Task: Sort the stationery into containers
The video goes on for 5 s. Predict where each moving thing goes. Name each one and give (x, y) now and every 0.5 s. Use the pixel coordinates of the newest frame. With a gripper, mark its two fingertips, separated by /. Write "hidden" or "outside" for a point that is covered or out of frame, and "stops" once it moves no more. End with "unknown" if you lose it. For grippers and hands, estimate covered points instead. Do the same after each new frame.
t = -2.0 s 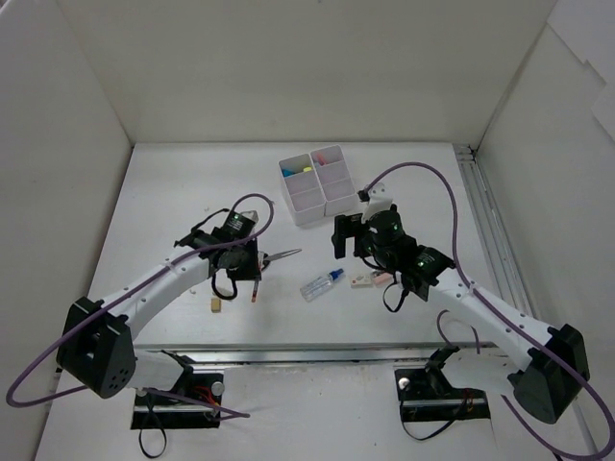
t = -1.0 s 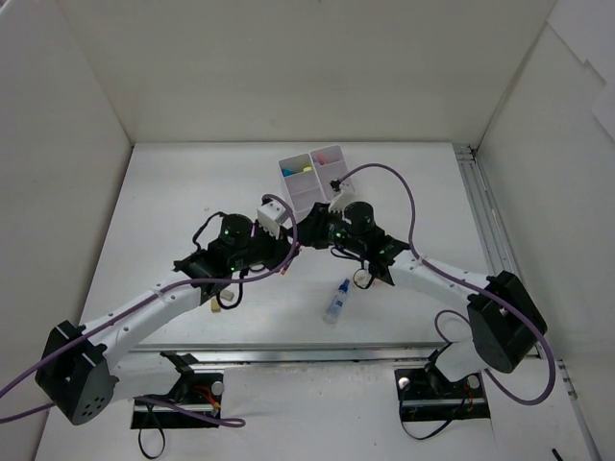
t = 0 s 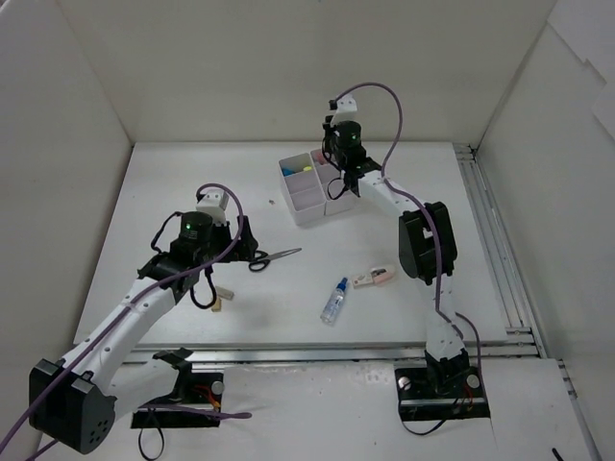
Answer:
robot's left gripper: (222, 243)/(256, 244) (220, 247)/(254, 246) (186, 278)/(220, 262) (169, 303)/(201, 280) stops
robot's right gripper: (327, 132)/(330, 131) (318, 151)/(346, 146) (281, 198)/(298, 165) (256, 276)/(254, 246) (253, 264)/(252, 248) (252, 256)/(252, 254) (242, 230)/(244, 222) (251, 267)/(252, 254) (250, 272)/(251, 256) (248, 264)/(248, 263) (248, 255)/(248, 253)

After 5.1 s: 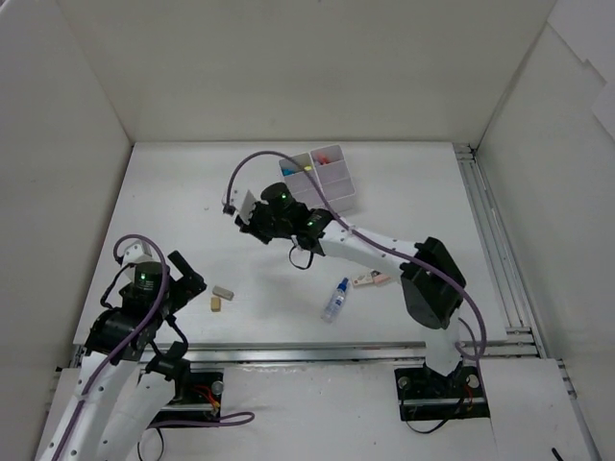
black-handled scissors: hidden (287, 153) (291, 155) (289, 171) (287, 187) stops
clear bottle with blue cap: (335, 303) (335, 303) (335, 303) (335, 303) (335, 303) (335, 303) (332, 281) (327, 213) (336, 154) (334, 146) hidden
robot's left gripper: (167, 301)/(200, 278) (171, 293)/(204, 271) (173, 285)/(207, 265) (175, 285)/(208, 265) (185, 283)/(218, 265) (189, 290)/(221, 274) (186, 293)/(219, 275) (187, 294)/(219, 276) (182, 291)/(212, 270) stops
robot's right gripper: (244, 229)/(245, 227) (282, 144)/(284, 143) (280, 146)/(282, 146) (278, 168)/(288, 164) (277, 200)/(309, 189) (320, 288)/(353, 286) (334, 297)/(341, 297) (327, 204)/(338, 204) (323, 148)/(334, 146) (329, 143)/(340, 141) (329, 154)/(339, 152)

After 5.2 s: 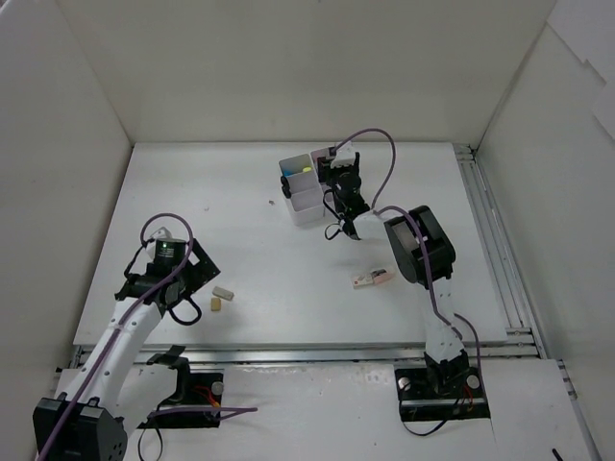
robot's left gripper: (185, 292)/(215, 270) (192, 304)/(221, 283) (203, 307)/(225, 293) (217, 302)/(220, 300) (232, 270)/(237, 269) (307, 198)/(310, 201) (310, 199)/(312, 203) (303, 196)/(317, 222) (247, 222)/(283, 227) (204, 291)/(235, 272) (220, 289)/(229, 282)
robot's right gripper: (324, 160)/(343, 157) (305, 167)/(340, 160) (357, 177)/(395, 184) (371, 193)/(409, 203) (378, 201)/(416, 211) (380, 213)/(420, 214) (395, 215)/(435, 219) (395, 222)/(435, 225) (394, 226)/(434, 230) (399, 226)/(439, 232) (403, 227)/(443, 234)

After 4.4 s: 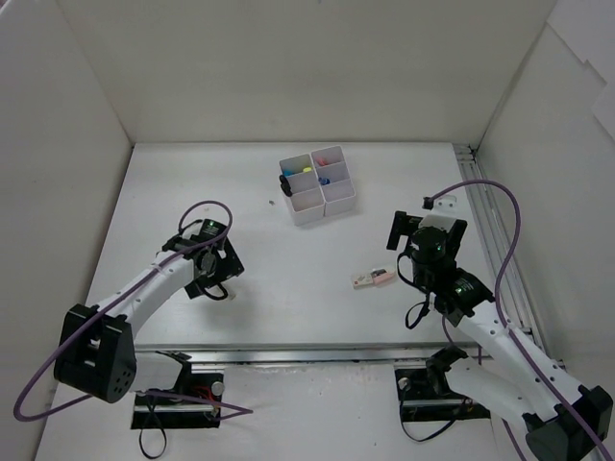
off-white eraser: (226, 292) (227, 290) (229, 288) (233, 286) hidden hidden hidden hidden (307, 206) stops
robot's left gripper: (203, 291)/(235, 274) (218, 291)/(231, 281) (222, 288)/(228, 283) (235, 277)/(238, 275) (303, 195)/(306, 197) (317, 190)/(318, 193) (313, 193)/(316, 200) (309, 178)/(323, 207) (247, 163)/(285, 181) (200, 239)/(240, 242) (207, 243)/(246, 245)
robot's right gripper: (399, 226)/(439, 232) (402, 227)/(442, 234) (404, 227)/(444, 234) (407, 226)/(447, 234) (407, 227)/(448, 234) (403, 228)/(443, 233) (401, 229)/(441, 234) (393, 239)/(431, 246) (381, 260)/(414, 274) (371, 261)/(401, 277) (377, 268)/(387, 274)

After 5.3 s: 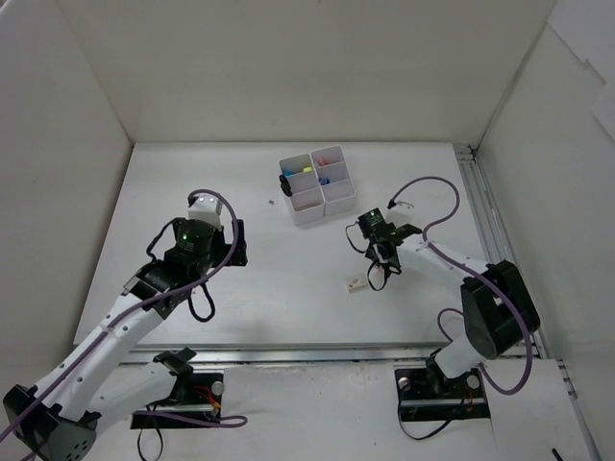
pink mini stapler: (379, 267) hidden hidden hidden hidden (336, 199) (336, 199) (336, 199) hidden hidden hidden
robot's left gripper: (205, 242)/(244, 243) (198, 246)/(237, 246) (193, 247)/(232, 246) (192, 249)/(231, 247) (194, 250)/(233, 248) (199, 251)/(237, 249) (208, 272)/(243, 271) (213, 275)/(248, 275) (214, 275)/(248, 275) (210, 273)/(245, 273) (202, 263)/(238, 260)
robot's right gripper: (379, 255)/(390, 258) (344, 195)/(350, 185) (329, 193)/(328, 182) (332, 197)/(330, 183) (330, 196)/(330, 175) (346, 171)/(384, 169) (348, 273)/(380, 287) (346, 280)/(369, 293) (354, 277)/(362, 281) (343, 222)/(352, 217) (349, 200)/(349, 191)

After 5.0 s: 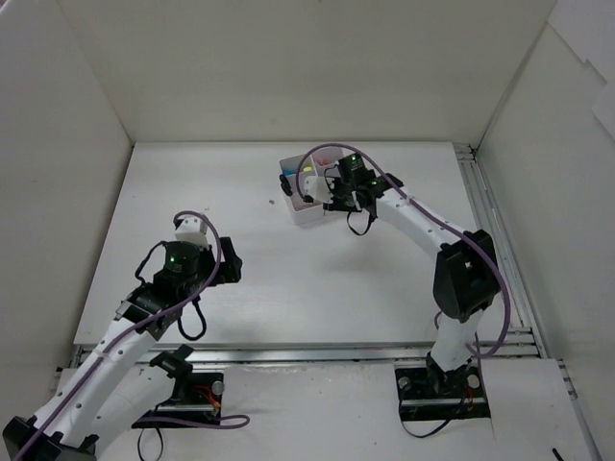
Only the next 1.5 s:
robot's left gripper: (203, 263)/(239, 261) (195, 255)/(233, 250) (192, 257)/(230, 252) (185, 257)/(223, 250)
robot's right gripper: (348, 202)/(349, 192) (344, 190)/(342, 181) (343, 197)/(338, 179) (339, 175)/(353, 140)

